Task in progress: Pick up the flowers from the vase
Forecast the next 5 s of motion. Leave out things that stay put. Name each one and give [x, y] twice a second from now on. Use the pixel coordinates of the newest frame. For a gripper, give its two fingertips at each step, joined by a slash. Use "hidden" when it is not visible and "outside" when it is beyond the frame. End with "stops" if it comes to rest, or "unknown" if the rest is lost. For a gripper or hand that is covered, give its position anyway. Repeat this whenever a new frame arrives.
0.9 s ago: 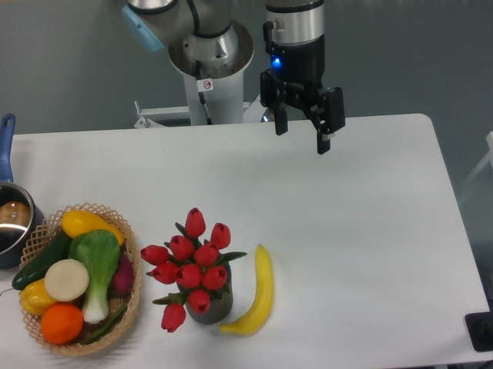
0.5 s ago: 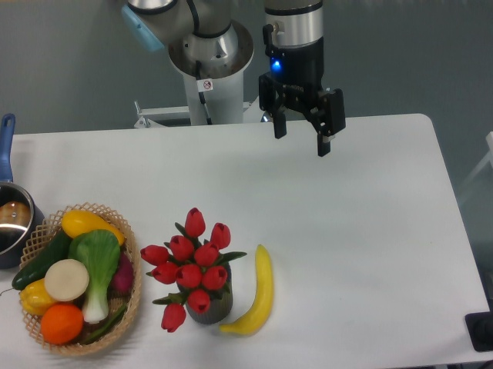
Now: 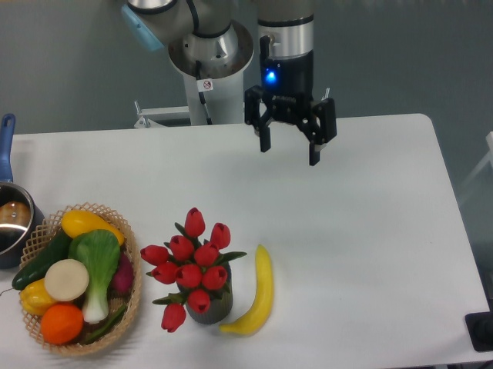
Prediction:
gripper: [313, 163]/[267, 152] [275, 185]/[233, 171] [249, 202]/[202, 185] [245, 228]/[201, 207] [239, 246]/[195, 223] [242, 260]/[198, 236] [239, 277]/[195, 251] [230, 279]/[187, 252] [224, 281]/[185, 256] [215, 283]/[192, 268] [209, 280]/[195, 270]

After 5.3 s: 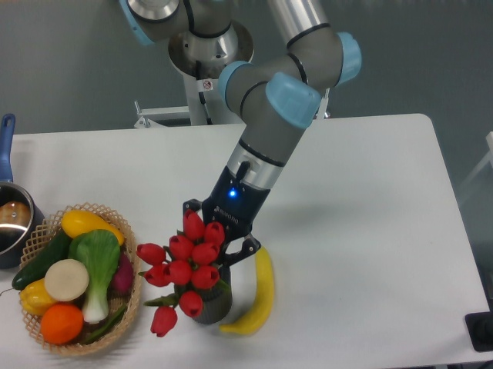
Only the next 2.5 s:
red tulip bouquet: [189, 269] [193, 241] [206, 221] [214, 206] [221, 192] [226, 181]
gripper: [205, 276]/[190, 266] [212, 255]/[194, 243] [222, 241]/[202, 229] [226, 224]/[204, 211] [228, 213]/[204, 199] [243, 209]/[218, 195]

